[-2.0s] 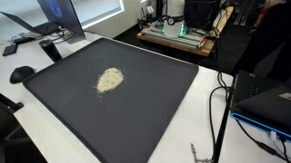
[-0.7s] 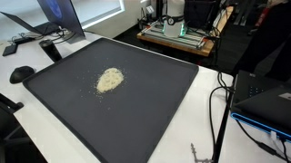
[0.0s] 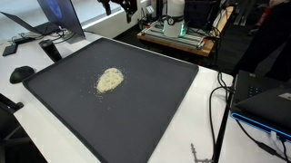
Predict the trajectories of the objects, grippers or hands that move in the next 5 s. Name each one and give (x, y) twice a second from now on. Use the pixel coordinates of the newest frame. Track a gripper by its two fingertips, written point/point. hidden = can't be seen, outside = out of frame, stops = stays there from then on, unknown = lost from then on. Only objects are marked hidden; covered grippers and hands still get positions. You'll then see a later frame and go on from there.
gripper: (109, 14)/(127, 21) (106, 33)/(121, 44) (106, 36)/(120, 47) (108, 43)/(124, 54) (113, 54)/(127, 67) (115, 63)/(128, 77) (110, 64)/(123, 79) (102, 67)/(118, 80) (95, 69)/(112, 78) (93, 73)/(111, 78) (90, 74)/(107, 76)

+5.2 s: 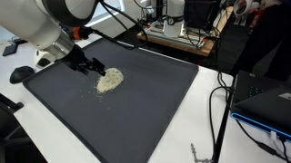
gripper: (88, 73)/(104, 74) (85, 73)/(99, 71) (83, 79)/(96, 76) (85, 82)/(98, 78) (84, 79)/(96, 75) (86, 75)/(96, 69) (86, 74)/(95, 70) (91, 71)/(100, 67) (98, 64)/(109, 60) (105, 59)/(117, 57) (109, 57)/(123, 57)

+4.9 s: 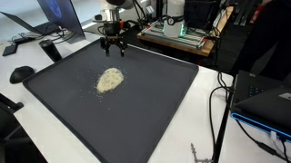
gripper: (109, 57)/(122, 57) (109, 57)/(122, 57) (108, 55)/(121, 57) (109, 55)/(123, 58) (107, 54)/(122, 58) (111, 56)/(127, 61) (117, 57)/(134, 63) (118, 55)/(136, 60) (113, 52)/(133, 56) (102, 53)/(122, 55) (92, 60)/(112, 61)

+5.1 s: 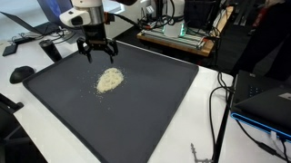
gripper: (92, 62)/(111, 63) (92, 73)/(111, 73) (94, 80)/(111, 79) (95, 84)/(112, 83) (97, 86)/(111, 84) (101, 86)/(106, 86) (103, 86)/(104, 86) (103, 86)/(104, 86) (103, 86)/(104, 86) (96, 84)/(106, 83) (90, 78)/(108, 78)

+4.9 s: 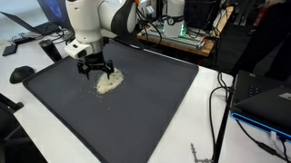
gripper: (90, 79)/(108, 78) (94, 77)/(113, 77) (100, 76)/(119, 77) (106, 77)/(124, 77) (107, 79)/(125, 78) (100, 76)/(118, 73) (94, 71)/(113, 66) (92, 70)/(109, 63) (91, 73)/(105, 64) (91, 75)/(103, 64) (92, 77)/(103, 67)

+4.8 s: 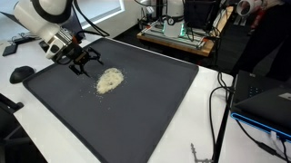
gripper: (91, 76)/(103, 65) (91, 79)/(103, 69) (90, 80)/(103, 71) (92, 74)/(106, 67) (96, 66)/(111, 60) (100, 60)/(115, 56) (103, 58)/(119, 57) (107, 58)/(123, 58) (111, 57)/(126, 58) (117, 58)/(134, 58) (113, 53)/(129, 53)

